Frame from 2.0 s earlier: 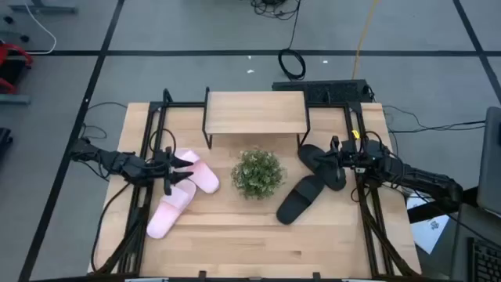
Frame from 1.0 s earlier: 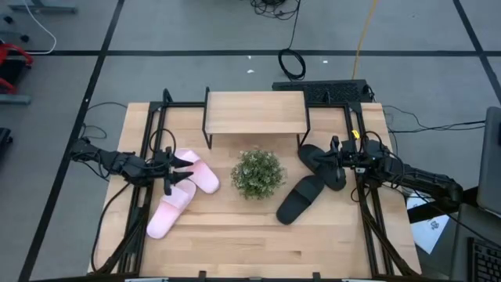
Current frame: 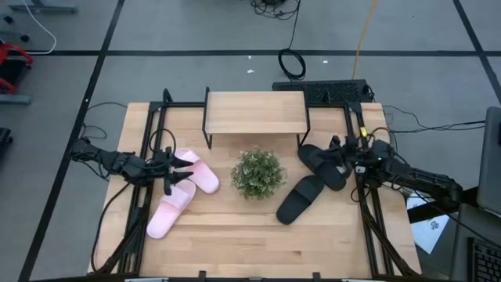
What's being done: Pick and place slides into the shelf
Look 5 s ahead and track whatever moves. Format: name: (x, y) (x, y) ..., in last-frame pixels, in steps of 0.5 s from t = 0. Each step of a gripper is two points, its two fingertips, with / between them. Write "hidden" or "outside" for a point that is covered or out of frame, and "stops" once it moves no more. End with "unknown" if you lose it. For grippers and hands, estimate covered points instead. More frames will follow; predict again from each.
robot's left gripper: (193, 166)/(194, 174) (193, 166)/(194, 174) (189, 157)/(187, 165) (169, 138)/(163, 144) (169, 126)/(167, 134) (173, 132)/(176, 140) (176, 161)/(183, 168) (183, 162)/(191, 168) (184, 172)/(192, 179) (167, 201)/(172, 211) (165, 200)/(167, 211)
robot's right gripper: (314, 155)/(314, 155) (347, 123)/(347, 123) (372, 116)/(372, 116) (371, 102)/(371, 102) (381, 105)/(381, 105) (393, 110)/(393, 110) (359, 98)/(359, 98) (351, 97)/(351, 97) stops

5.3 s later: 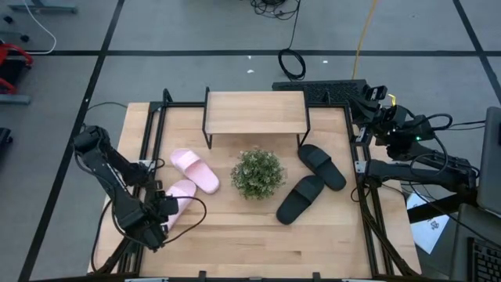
pink slide sandal: (171, 209) (171, 209) (171, 209) (171, 209) (171, 209) (169, 210) (173, 206) (198, 178) (212, 136) (223, 102) (224, 104)
robot's left gripper: (166, 198)/(167, 208) (171, 199)/(170, 209) (172, 196)/(171, 206) (173, 193)/(172, 202) (176, 202)/(176, 203) (172, 203)/(172, 203) (172, 200)/(172, 200) (198, 153)/(198, 153) (215, 92)/(215, 92) (223, 91)/(223, 91) (223, 91)/(223, 91)
robot's right gripper: (349, 97)/(349, 97) (349, 97)/(349, 97) (346, 98)/(346, 98) (346, 98)/(346, 98) (344, 98)/(344, 98) (344, 98)/(344, 98) (345, 97)/(345, 97) (345, 97)/(345, 97) (345, 97)/(345, 97) (342, 95)/(342, 95) (336, 96)/(336, 96)

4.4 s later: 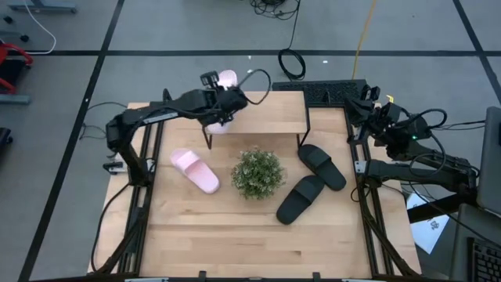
robot's left gripper: (221, 90)/(221, 90) (222, 90)/(222, 90) (223, 93)/(223, 93) (219, 94)/(219, 94) (219, 94)/(219, 94) (218, 97)/(218, 97) stops
robot's right gripper: (343, 97)/(343, 97) (337, 95)/(337, 95) (331, 96)/(331, 96) stops

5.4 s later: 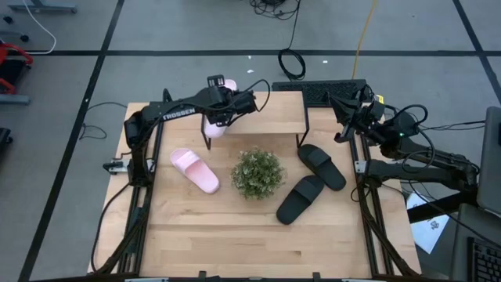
robot's left gripper: (217, 92)/(219, 98) (218, 94)/(220, 100) (218, 98)/(219, 104) (216, 101)/(218, 108) (224, 101)/(225, 108) (226, 99)/(226, 106) (227, 101)/(227, 108) (226, 100)/(227, 107) (223, 104)/(224, 111) stops

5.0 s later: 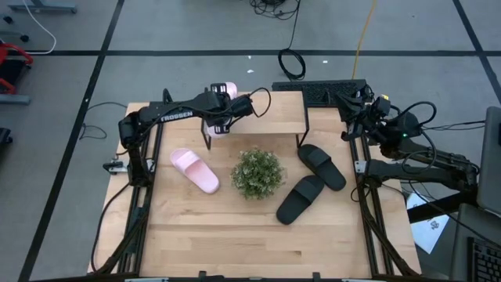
robot's right gripper: (336, 94)/(336, 94) (336, 94)/(336, 94) (336, 94)/(336, 94) (336, 94)/(336, 94) (335, 94)/(335, 94) (335, 94)/(335, 94) (335, 94)/(335, 94) (329, 97)/(329, 97) stops

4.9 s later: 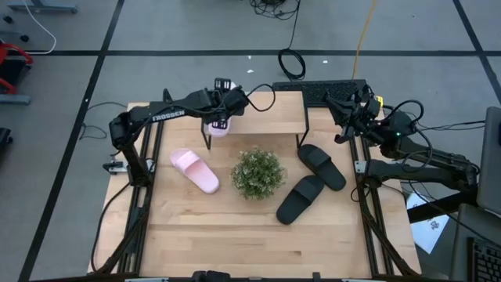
robot's left gripper: (225, 94)/(224, 104) (222, 94)/(222, 102) (223, 98)/(223, 99) (222, 97)/(222, 97) (217, 91)/(217, 91) (218, 91)/(218, 91) (218, 95)/(218, 95) (219, 96)/(219, 96) (218, 95)/(218, 95) (217, 98)/(217, 98) (217, 97)/(218, 100)

